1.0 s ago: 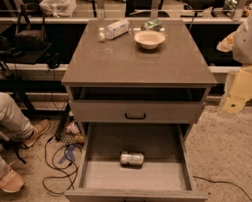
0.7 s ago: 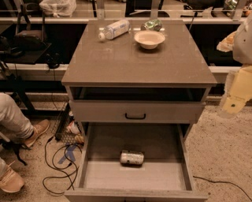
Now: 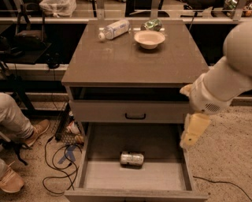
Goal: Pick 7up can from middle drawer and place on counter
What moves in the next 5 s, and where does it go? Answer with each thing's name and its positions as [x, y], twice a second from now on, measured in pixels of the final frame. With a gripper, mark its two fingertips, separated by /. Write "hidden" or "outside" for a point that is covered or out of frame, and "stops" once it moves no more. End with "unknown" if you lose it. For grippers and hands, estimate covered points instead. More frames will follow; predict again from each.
robot gripper with yellow fingers: [184, 146]/[181, 91] [180, 143]/[179, 88] [167, 144]/[170, 95] [151, 146]/[159, 105] [144, 148]/[155, 112] [144, 156]/[153, 118] [141, 165]/[148, 127] [136, 172]/[142, 137] [130, 172]/[136, 142] [129, 171]/[135, 145] [130, 168]/[135, 152]

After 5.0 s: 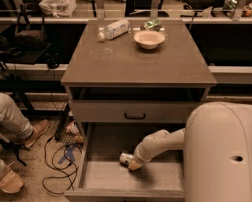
silver 7up can: [131, 160] [132, 155] [134, 146] [151, 136] [160, 122] [170, 102] [175, 82] [177, 65] [173, 54] [168, 53] [162, 54]
robot gripper with yellow fingers: [130, 168]/[135, 152] [131, 164]/[136, 147] [135, 157]/[138, 138] [152, 148]/[155, 128] [161, 134]/[164, 113] [171, 114]/[174, 93] [176, 95]/[179, 73] [178, 79]/[182, 57] [173, 66]/[178, 47] [169, 64]/[175, 44] [166, 64]/[176, 39]

